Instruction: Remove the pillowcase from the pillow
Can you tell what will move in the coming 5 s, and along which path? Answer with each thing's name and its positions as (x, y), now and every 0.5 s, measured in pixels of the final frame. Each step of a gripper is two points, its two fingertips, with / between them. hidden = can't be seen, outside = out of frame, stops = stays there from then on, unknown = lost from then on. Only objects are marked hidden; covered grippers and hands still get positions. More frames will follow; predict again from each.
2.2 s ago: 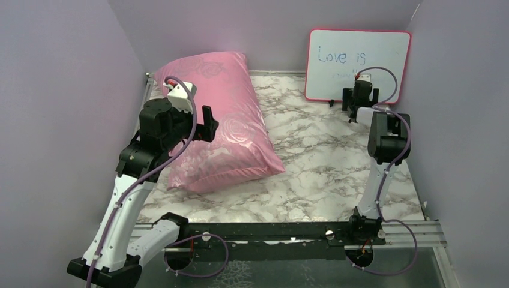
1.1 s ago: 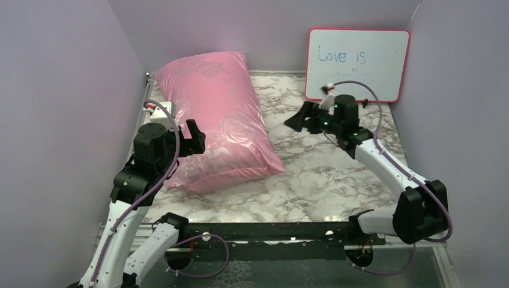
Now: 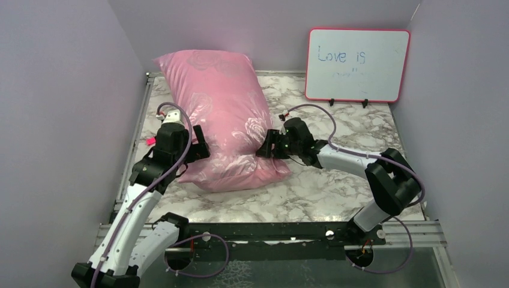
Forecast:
pillow in pink pillowcase: (224, 121) (227, 119) (232, 116) (235, 113) (236, 110) (238, 108) (240, 110) (242, 111) (245, 113) (249, 116) (253, 115)
robot's left gripper: (183, 151)/(207, 146) (213, 147)/(213, 147) (226, 135)/(226, 135) (227, 135)/(227, 135) (210, 128)/(230, 130) (203, 133)/(225, 132) (234, 142)/(238, 141) (230, 120)/(230, 120) (249, 109)/(249, 109) (273, 112)/(273, 112) (277, 108)/(277, 108)
robot's right gripper: (258, 153)/(270, 154) (262, 153)/(277, 151) (252, 178)/(261, 152) (226, 167)/(240, 145) (244, 136)/(244, 136) (263, 149)/(264, 148) (266, 156)/(267, 155) (271, 146)/(272, 146) (285, 144)/(286, 144) (289, 145)/(290, 145) (296, 146)/(316, 139)

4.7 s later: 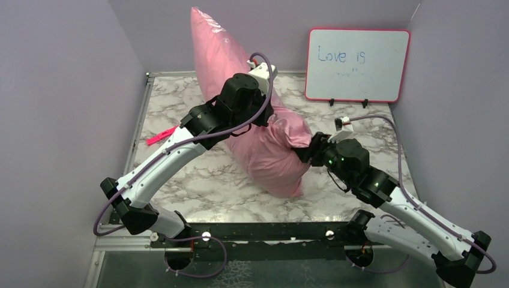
pillow in pink pillowcase: (251, 116) (254, 114) (262, 112) (280, 109) (278, 113) (275, 114) (261, 121) (225, 137) (220, 140) (220, 140) (224, 139)
bright pink marker: (165, 135) (165, 135) (165, 135) (165, 135) (165, 135) (165, 135) (165, 135) hidden (142, 171) stops
robot's left gripper: (273, 111)/(273, 111) (280, 107)/(280, 107) (263, 93)/(287, 102) (228, 126)/(254, 131) (241, 145)/(260, 146) (257, 157)/(257, 157) (256, 169)/(256, 169) (269, 179)/(279, 186) (241, 166)/(260, 174) (225, 144)/(251, 150) (227, 139)/(248, 143)
robot's right gripper: (293, 145)/(304, 146) (296, 139)/(316, 126) (292, 129)/(296, 127) (319, 128)/(323, 128) (309, 139)/(316, 139) (301, 144)/(311, 143) (292, 146)/(304, 145) (288, 124)/(307, 122) (288, 134)/(305, 131) (266, 152)/(284, 147) (294, 144)/(299, 144)

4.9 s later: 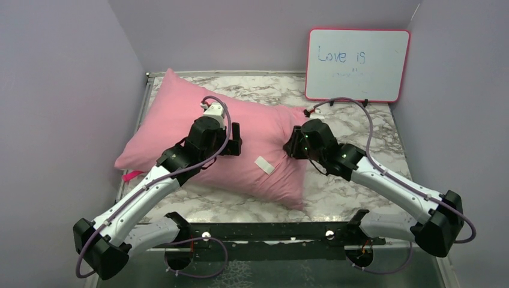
pillow in pink pillowcase: (220, 139) (242, 136) stops
robot's left gripper: (219, 138)/(242, 142) (247, 133)/(265, 138) (232, 146)/(252, 150) (231, 149)/(251, 152) (229, 149)/(250, 153) (228, 149)/(248, 153) (227, 148)/(248, 152) (249, 131)/(267, 141) (265, 139)/(266, 140) (254, 142)/(254, 142) (290, 129)/(302, 137)
robot's right gripper: (286, 146)/(291, 146) (302, 145)/(316, 146) (294, 145)/(317, 144) (301, 152)/(311, 152) (306, 147)/(310, 147) (307, 147)/(310, 147) (305, 144)/(309, 144) (305, 144)/(305, 144) (307, 144)/(308, 144) (324, 149)/(324, 149) (314, 154)/(314, 154)

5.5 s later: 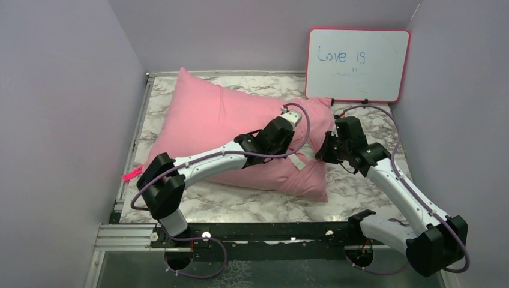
pillow in pink pillowcase: (241, 138) (224, 134) (228, 137) (230, 138) (228, 137) (226, 138) stops
robot's left gripper: (284, 147)/(284, 147) (256, 141)/(256, 141) (265, 139)/(276, 145) (281, 148)/(287, 152) (247, 139)/(247, 139) (251, 145)/(251, 145) (252, 148)/(252, 148) (250, 140)/(250, 140) (277, 128)/(294, 138) (267, 130)/(271, 131) (251, 130)/(251, 130)
robot's right gripper: (317, 156)/(318, 156) (312, 151)/(312, 151) (312, 155)/(312, 155) (315, 157)/(315, 158) (320, 154)/(320, 154) (311, 156)/(319, 157) (301, 142)/(314, 143) (315, 140)/(315, 140) (311, 150)/(311, 150) (317, 147)/(317, 147) (312, 150)/(314, 150)

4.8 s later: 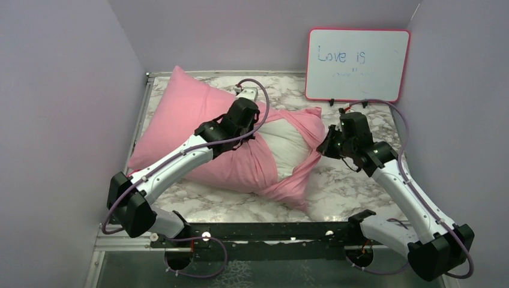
pillow in pink pillowcase: (227, 141) (225, 142) (225, 142) (226, 142) (229, 142) (234, 144) (236, 144) (229, 139) (216, 134) stops
robot's left gripper: (248, 127)/(248, 127) (256, 132)/(256, 132) (257, 134)/(257, 134) (257, 135)/(257, 135) (251, 133)/(251, 133) (261, 111)/(276, 120) (281, 124)/(288, 131) (251, 109)/(251, 109) (254, 108)/(254, 108) (247, 108)/(264, 113) (242, 145)/(258, 149)
robot's right gripper: (319, 149)/(319, 149) (297, 131)/(309, 131) (294, 120)/(305, 120) (290, 120)/(298, 119) (314, 119)/(314, 119) (316, 127)/(316, 127) (319, 125)/(319, 125) (328, 123)/(328, 123) (302, 128)/(314, 130) (271, 163)/(280, 165) (281, 166)/(282, 166)

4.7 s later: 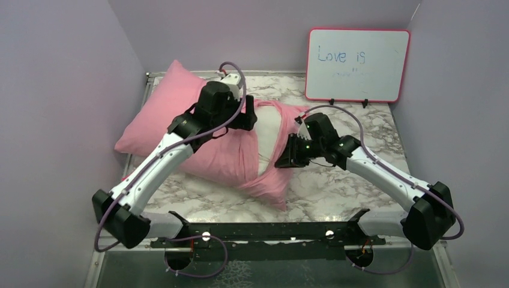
robot's left gripper: (238, 114)/(257, 119) (250, 159)/(264, 163) (252, 161)/(252, 161) (248, 159)/(248, 159) (245, 155)/(245, 155) (247, 155)/(247, 155) (248, 155)/(248, 155) (245, 153)/(245, 153) stops
robot's right gripper: (276, 164)/(279, 165) (275, 169)/(284, 171) (269, 169)/(279, 173) (293, 188)/(293, 188) (295, 189)/(295, 189) (284, 197)/(293, 202) (284, 201)/(285, 201) (290, 203)/(290, 203) (292, 199)/(297, 200) (277, 174)/(290, 177) (291, 190)/(292, 190)

